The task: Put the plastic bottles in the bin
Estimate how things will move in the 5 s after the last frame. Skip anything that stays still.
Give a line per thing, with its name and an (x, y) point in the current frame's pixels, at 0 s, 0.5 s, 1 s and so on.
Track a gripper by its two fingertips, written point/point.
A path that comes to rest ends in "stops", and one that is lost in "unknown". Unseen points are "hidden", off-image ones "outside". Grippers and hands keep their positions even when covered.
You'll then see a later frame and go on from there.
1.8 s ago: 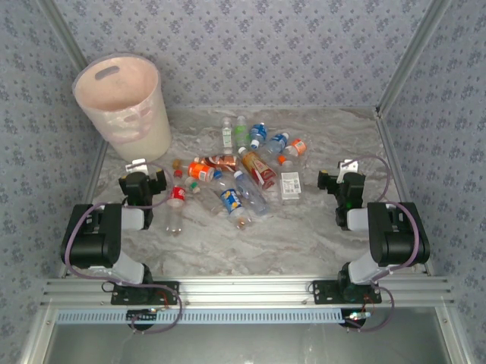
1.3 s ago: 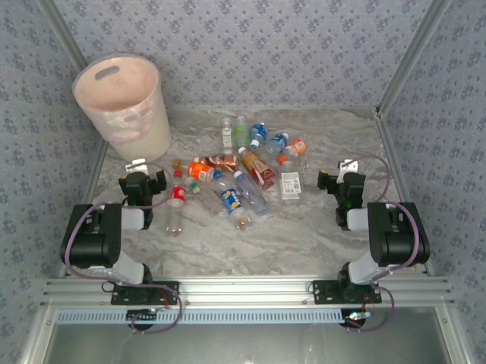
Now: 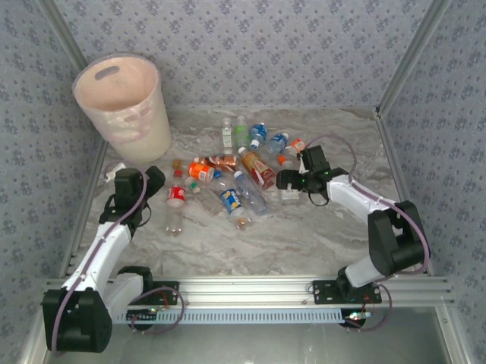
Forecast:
square clear bottle with white label: (290, 184) (289, 183) (287, 183) (280, 177) (259, 167) (250, 164) (247, 164) (245, 164) (225, 151) (175, 119) (126, 88)
robot's left gripper: (134, 189)/(153, 171) (140, 187)/(159, 169) (146, 187)/(165, 170) (177, 173)/(196, 160) (223, 164)/(241, 157) (230, 156)/(246, 150) (234, 156)/(248, 151) (238, 153)/(247, 150) (227, 145)/(237, 142) (175, 110)/(188, 105) (99, 62)/(117, 55)
robot's right gripper: (281, 178)/(306, 180) (276, 187)/(301, 183) (282, 188)/(304, 188) (280, 182)/(302, 179) (250, 177)/(270, 169) (248, 171)/(268, 165) (241, 175)/(259, 167) (239, 177)/(257, 167) (247, 179)/(268, 161) (285, 158)/(312, 158) (287, 153)/(313, 156)

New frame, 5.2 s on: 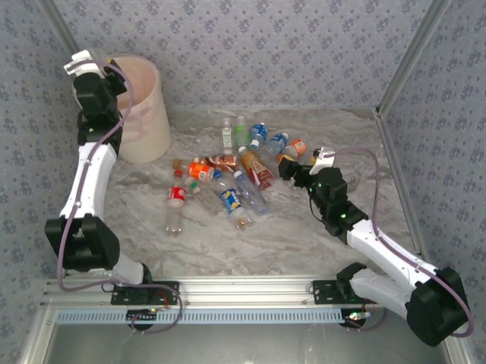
square clear bottle with white label: (106, 76) (121, 86) (135, 95) hidden hidden hidden hidden hidden hidden hidden hidden
bluish clear bottle with white cap: (251, 194) (251, 194) (251, 194) (251, 194) (251, 194) (251, 194) (250, 194) (249, 193) (248, 190) (247, 174) (239, 163)
cream plastic bin: (125, 108) (129, 112) (133, 117) (136, 119) stops
robot's left gripper: (88, 70)/(104, 62) (106, 87)/(118, 79) (118, 101)/(128, 91) (141, 102)/(152, 91) (139, 92)/(153, 79) (132, 81)/(153, 66) (175, 104)/(196, 95) (196, 135)/(218, 126) (198, 149)/(220, 139) (203, 153)/(224, 143) (220, 152)/(236, 143)
robot's right gripper: (287, 153)/(313, 156) (289, 154)/(315, 157) (289, 155)/(315, 158) (288, 156)/(315, 159) (287, 159)/(313, 162) (260, 188)/(286, 182) (253, 196)/(273, 190) (253, 202)/(269, 196) (252, 205)/(268, 198) (252, 187)/(266, 182) (238, 177)/(252, 173)

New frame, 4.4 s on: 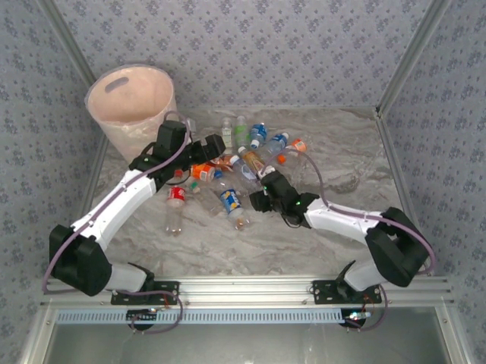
bluish clear bottle with white cap: (249, 177) (241, 163) (232, 162) (229, 161) (220, 148) (154, 100) (124, 93) (120, 101) hidden hidden (141, 135)
robot's left gripper: (200, 153)/(221, 142) (217, 154)/(234, 144) (223, 150)/(235, 143) (224, 149)/(232, 143) (213, 129)/(223, 125) (144, 69)/(161, 64) (98, 71)/(116, 67) (96, 88)/(113, 85) (87, 95)/(110, 90) (89, 95)/(118, 86) (103, 85)/(131, 71)
robot's right gripper: (254, 192)/(269, 187) (241, 177)/(255, 173) (230, 178)/(243, 173) (224, 180)/(239, 173) (228, 177)/(248, 165) (237, 168)/(260, 157) (238, 168)/(261, 158) (236, 170)/(259, 160) (235, 173)/(257, 163) (237, 178)/(261, 170) (231, 207)/(253, 193)

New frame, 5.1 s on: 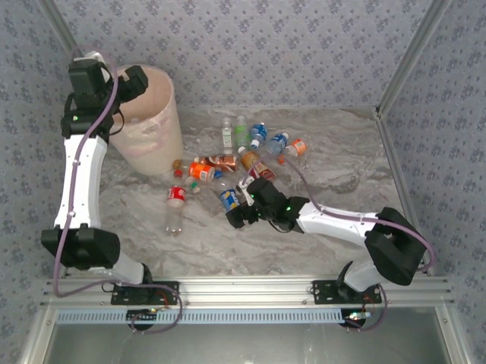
Pepsi bottle with blue label and cap: (232, 202) (234, 201) (236, 200) (239, 196) (244, 176) (240, 167) (236, 166) (235, 165) (228, 159) (206, 135) (166, 89)
robot's left gripper: (109, 86)/(136, 72) (159, 112)/(175, 97) (194, 140)/(212, 127) (194, 150)/(214, 137) (206, 157)/(225, 145) (228, 164)/(244, 156) (235, 159)/(248, 154) (236, 156)/(245, 152) (228, 152)/(238, 149) (208, 120)/(221, 119) (155, 70)/(175, 69)
robot's right gripper: (229, 210)/(251, 195) (221, 216)/(243, 201) (230, 218)/(249, 207) (241, 214)/(256, 206) (243, 195)/(258, 190) (238, 188)/(253, 183) (234, 187)/(248, 182) (228, 190)/(249, 179) (243, 177)/(268, 167) (270, 164)/(296, 163) (280, 161)/(303, 165)

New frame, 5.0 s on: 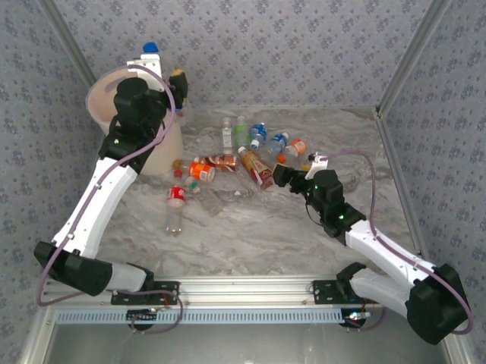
Pepsi bottle with blue label and cap: (166, 89) (131, 80) (125, 82) hidden (137, 111) hidden (140, 115) stops
robot's left gripper: (156, 71)/(176, 70) (116, 58)/(136, 55) (113, 67)/(132, 62) (114, 78)/(136, 69) (115, 80)/(141, 67) (141, 86)/(171, 76) (173, 147)/(200, 141) (168, 196)/(195, 191) (163, 203)/(188, 198) (169, 205)/(191, 202) (173, 201)/(188, 200)
robot's right gripper: (280, 161)/(303, 164) (282, 161)/(304, 165) (282, 161)/(304, 165) (282, 162)/(304, 167) (282, 164)/(304, 170) stops

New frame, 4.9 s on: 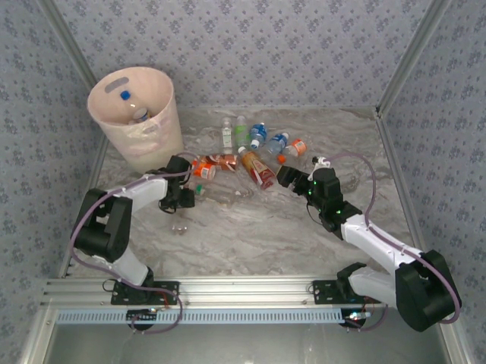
cola bottle with red label and cap: (179, 202) (186, 187) (188, 154) (186, 111) (150, 77) (122, 78) (128, 93) (142, 109) (150, 118) stops
robot's left gripper: (172, 203)/(188, 201) (179, 188)/(194, 187) (187, 154)/(203, 153) (184, 98)/(202, 100) (141, 61)/(161, 61) (107, 73)/(125, 67) (114, 102)/(134, 94) (100, 101)/(125, 88) (109, 103)/(135, 87) (112, 110)/(137, 92) (110, 123)/(138, 107)
robot's right gripper: (284, 165)/(305, 173) (284, 165)/(305, 173) (283, 166)/(304, 174) (284, 158)/(304, 165) (283, 159)/(303, 165) (282, 159)/(303, 165) (282, 159)/(302, 165) (281, 160)/(302, 166) (277, 166)/(298, 172) (265, 165)/(288, 169) (259, 171)/(282, 167)

